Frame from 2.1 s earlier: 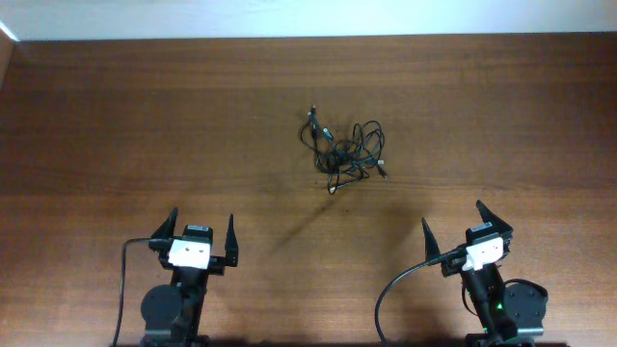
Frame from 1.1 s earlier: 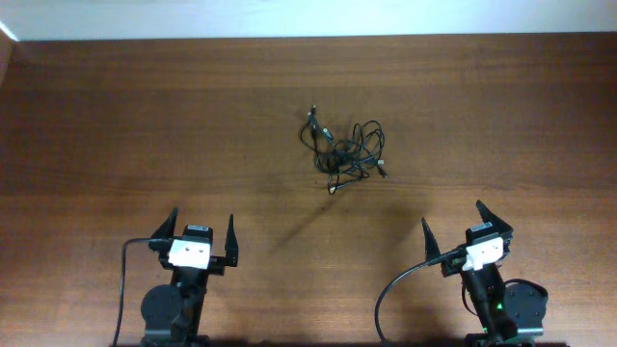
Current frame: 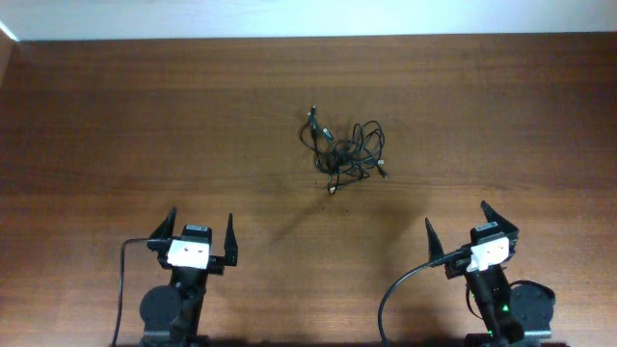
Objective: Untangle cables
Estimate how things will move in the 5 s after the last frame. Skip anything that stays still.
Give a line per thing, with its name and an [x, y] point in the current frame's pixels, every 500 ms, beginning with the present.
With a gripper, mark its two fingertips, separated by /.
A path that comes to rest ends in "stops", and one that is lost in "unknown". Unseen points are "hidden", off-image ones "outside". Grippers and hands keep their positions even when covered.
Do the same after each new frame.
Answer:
tangled black cables: [344, 153] [344, 153] [344, 153] [344, 153] [351, 152] [351, 148] [346, 100] [351, 108] [344, 117] [312, 101] [306, 101]
robot's left gripper: [177, 209]/[229, 216] [173, 207]/[227, 213] [185, 146]/[238, 161] [292, 141]/[320, 154] [336, 163]/[356, 172] [351, 164]/[351, 164] [340, 104]/[340, 104] [356, 119]/[356, 119] [289, 95]/[289, 95] [306, 88]/[306, 88] [315, 61]/[315, 61]
robot's right gripper: [431, 219]/[483, 203] [437, 222]/[492, 205] [443, 179]/[497, 160] [407, 136]/[446, 132] [407, 141]/[446, 137] [407, 141]/[446, 137] [387, 104]/[416, 112] [365, 89]/[389, 97] [432, 121]/[432, 121] [334, 101]/[348, 105] [325, 93]/[325, 93]

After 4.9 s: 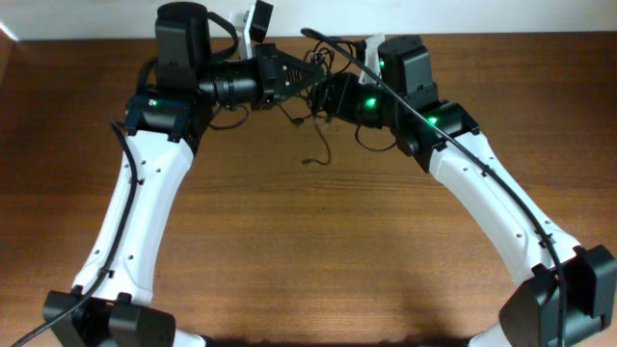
tangled black cables: [316, 93] [279, 122] [298, 154] [340, 166] [325, 141] [327, 143] [324, 154] [334, 140] [343, 125] [379, 164] [380, 169]
robot's left gripper: [320, 73]/[320, 73] [265, 104]/[265, 104] [297, 128]/[297, 128] [321, 128]/[321, 128] [322, 105]/[322, 105] [331, 89]/[331, 89] [316, 110]/[316, 110] [328, 91]/[328, 91] [265, 22]/[265, 22] [257, 35]/[257, 35] [363, 131]/[363, 131]
robot's right gripper: [315, 91]/[321, 94] [361, 127]/[361, 127] [395, 127]/[410, 131] [364, 129]/[384, 133] [336, 130]/[354, 135] [322, 113]/[335, 118] [352, 127]/[366, 134] [334, 130]/[351, 136] [377, 136]/[378, 136] [380, 134]/[407, 143] [415, 126]/[445, 137]

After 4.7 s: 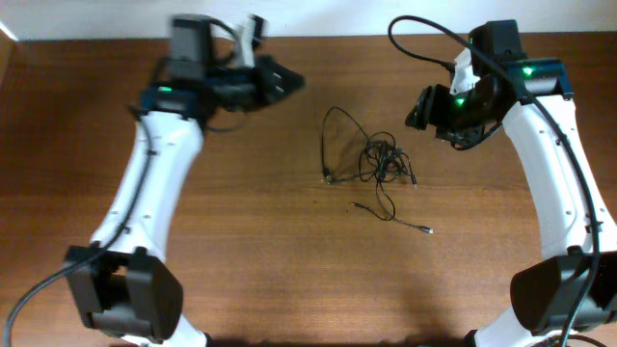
tangled black cables: [376, 165] [383, 173] [387, 181] [373, 174] [360, 146] [354, 117] [347, 127] [340, 144] [342, 138] [345, 127] [348, 115]
robot's left gripper: [302, 80]/[302, 80] [360, 147]/[372, 148] [380, 177]/[386, 178] [381, 180]/[381, 180] [366, 118]/[366, 118] [381, 79]/[381, 79] [318, 26]/[318, 26] [344, 104]/[344, 104] [320, 142]/[339, 148] [333, 153]/[334, 154] [355, 91]/[355, 91]
robot's right gripper: [408, 121]/[435, 132] [417, 127]/[448, 138] [417, 128]/[448, 139] [417, 131]/[448, 141] [392, 122]/[414, 127] [358, 101]/[377, 106] [407, 105]/[408, 105] [415, 117]/[435, 124] [416, 119]/[441, 128] [415, 120]/[440, 129] [357, 95]/[379, 102]

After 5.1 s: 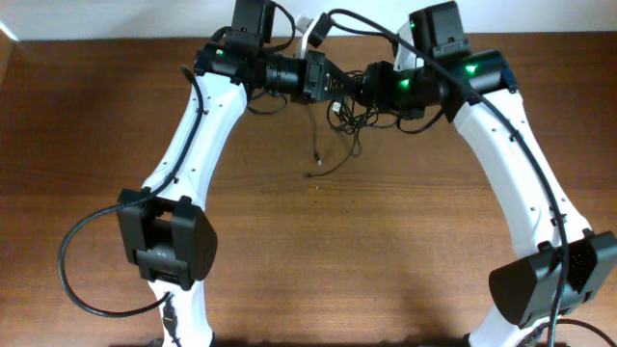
tangled black cables: [348, 114] [362, 115] [375, 142] [385, 173] [385, 173] [385, 173] [366, 141] [348, 108] [347, 86] [364, 56] [348, 65]
robot's left gripper: [358, 87]/[358, 87] [313, 52]/[313, 51] [302, 96]/[321, 95] [348, 124]/[365, 130] [386, 147]/[406, 156] [399, 156]/[410, 162] [380, 77]/[382, 77] [379, 53]/[381, 53] [390, 35]/[391, 36] outside outside
robot's right gripper: [353, 92]/[375, 100] [385, 105]/[385, 105] [392, 124]/[413, 133] [453, 120]/[483, 139] [455, 121]/[487, 140] [455, 122]/[487, 139] [438, 109]/[465, 127] [400, 77]/[417, 90] [363, 79]/[381, 93] [392, 95]/[403, 107] [383, 100]/[396, 111]

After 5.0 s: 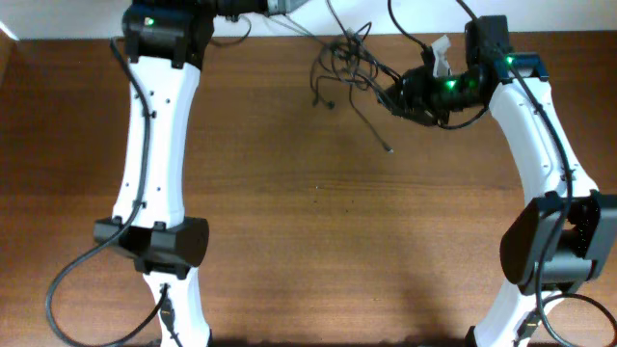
tangled black cables: [348, 65] [357, 115] [362, 146] [363, 145] [367, 121] [375, 103] [384, 104] [398, 147] [419, 202] [419, 202] [401, 180]
robot's left gripper: outside [311, 51]/[332, 53] [335, 122]/[348, 130] [348, 148]/[348, 148] [375, 75]/[375, 75] [382, 23]/[382, 23] outside [326, 86]/[355, 93] [318, 96]/[344, 104] [422, 177]/[432, 187] [417, 188]/[417, 188]
robot's right gripper: [383, 100]/[396, 111] [421, 108]/[440, 120] [439, 116]/[466, 132] [438, 119]/[465, 135] [393, 93]/[413, 105] [381, 89]/[381, 89] [429, 97]/[429, 97] [431, 134]/[431, 134] [452, 146]/[497, 171] [481, 153]/[526, 180] [480, 156]/[526, 182]

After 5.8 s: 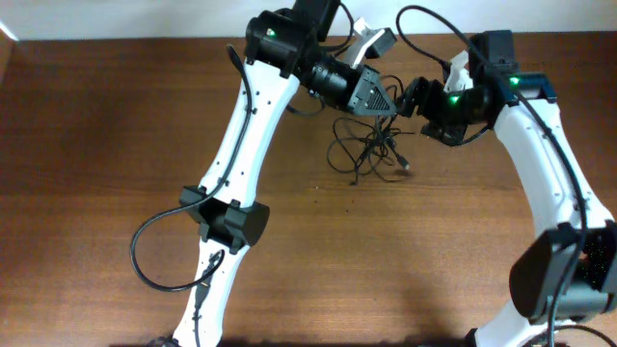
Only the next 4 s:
tangled black cables: [372, 144] [370, 107] [405, 112] [413, 147] [384, 165] [370, 162] [318, 152] stops
robot's left gripper: [396, 108]/[396, 108] [332, 14]/[332, 14] [331, 11]/[331, 11] [273, 82]/[273, 82] [270, 128]/[270, 128] [267, 119]/[267, 119] [196, 112]/[196, 112] [226, 111]/[226, 111] [226, 110]/[226, 110]
robot's right gripper: [394, 107]/[423, 128] [399, 131]/[428, 150] [444, 146]/[460, 158] [495, 168]/[510, 180] [436, 153]/[465, 167] [425, 179]/[444, 187] [474, 177]/[477, 179] [333, 113]/[359, 110] [334, 151]/[354, 148]

